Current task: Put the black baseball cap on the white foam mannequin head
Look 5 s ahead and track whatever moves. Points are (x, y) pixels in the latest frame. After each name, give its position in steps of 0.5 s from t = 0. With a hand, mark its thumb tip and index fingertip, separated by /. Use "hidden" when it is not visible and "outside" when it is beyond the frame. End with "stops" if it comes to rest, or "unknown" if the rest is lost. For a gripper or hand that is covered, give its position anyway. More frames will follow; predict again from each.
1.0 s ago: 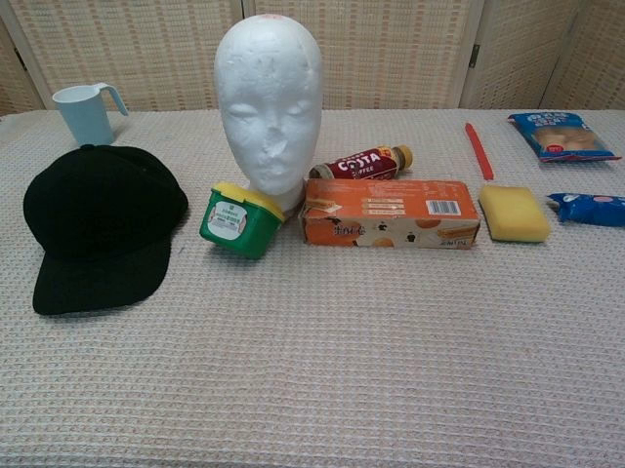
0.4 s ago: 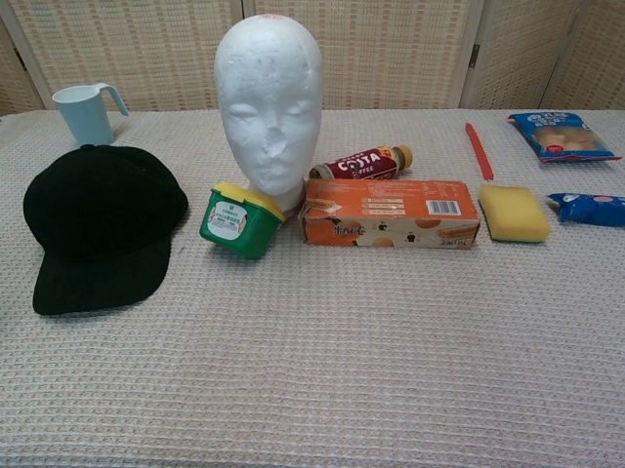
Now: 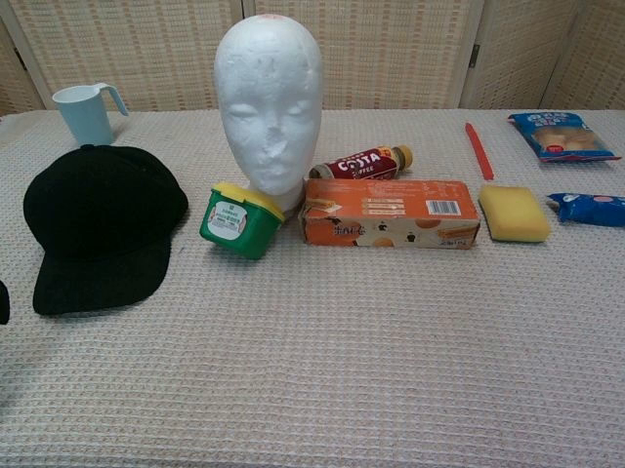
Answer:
black baseball cap: (103, 224) (103, 224) (103, 224) (103, 224) (100, 216) (93, 188) (70, 143) (90, 54) (171, 5) (266, 10) (269, 63)
five-fingered robot hand: (0, 375)/(5, 321) (67, 345)/(70, 308) (101, 331)/(106, 301) (105, 311)/(109, 295) (84, 293)/(91, 279) (53, 247)/(55, 235) (8, 185)/(8, 164) (14, 72)/(14, 45) (98, 0)/(106, 0) (227, 6)/(230, 0) (244, 107)/(245, 89)

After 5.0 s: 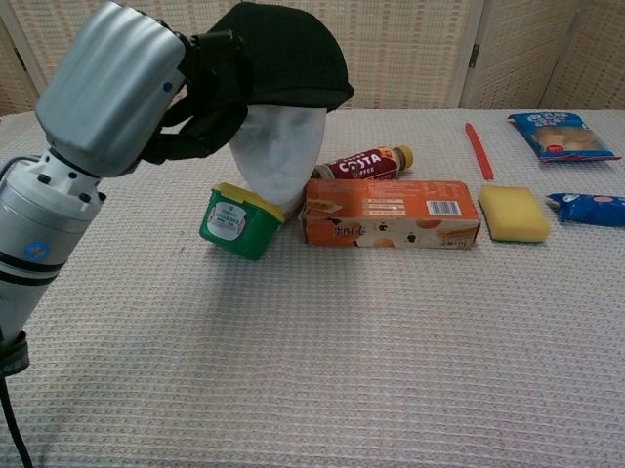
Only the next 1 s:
five-fingered robot hand: (244, 107)/(245, 89) (221, 139)/(177, 3) outside

